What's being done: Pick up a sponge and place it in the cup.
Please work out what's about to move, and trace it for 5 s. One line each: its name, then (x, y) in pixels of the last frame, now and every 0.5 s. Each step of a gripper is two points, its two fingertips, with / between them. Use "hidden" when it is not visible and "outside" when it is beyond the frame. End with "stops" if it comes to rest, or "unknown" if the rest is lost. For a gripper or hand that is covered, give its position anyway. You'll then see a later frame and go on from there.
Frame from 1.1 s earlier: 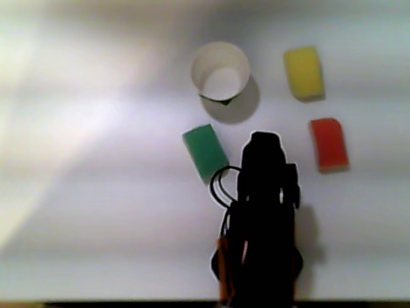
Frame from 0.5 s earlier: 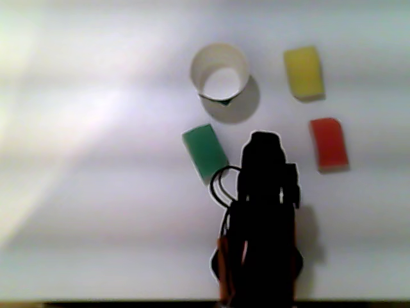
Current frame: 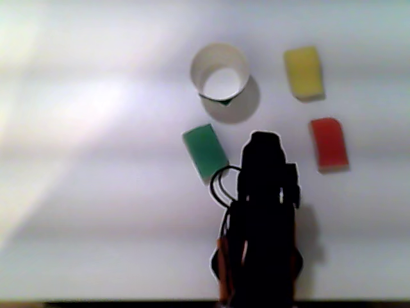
black robot gripper: (261, 153)/(268, 153) (258, 152)/(265, 152) (258, 152)/(265, 152) (261, 152)/(267, 152) (258, 152)/(265, 152) (260, 152)/(266, 152) (265, 151)/(271, 151) (274, 135)/(281, 135) (304, 137)/(311, 139) (317, 151)/(326, 155) (310, 148)/(330, 150)

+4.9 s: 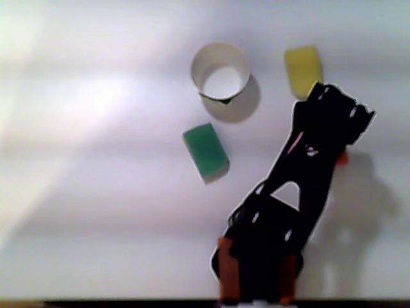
red sponge: (329, 144) (329, 144) (329, 144) (329, 144) hidden hidden (259, 87) (235, 58) (214, 43) (211, 47) (218, 68)
black robot gripper: (310, 148)/(327, 151) (312, 146)/(342, 142) (310, 148)/(345, 141) (314, 148)/(340, 142) (318, 141)/(325, 138) (288, 115)/(294, 118) (256, 82)/(261, 89) (234, 52)/(237, 60) (214, 35)/(216, 43) (210, 35)/(213, 51) (217, 38)/(222, 68)

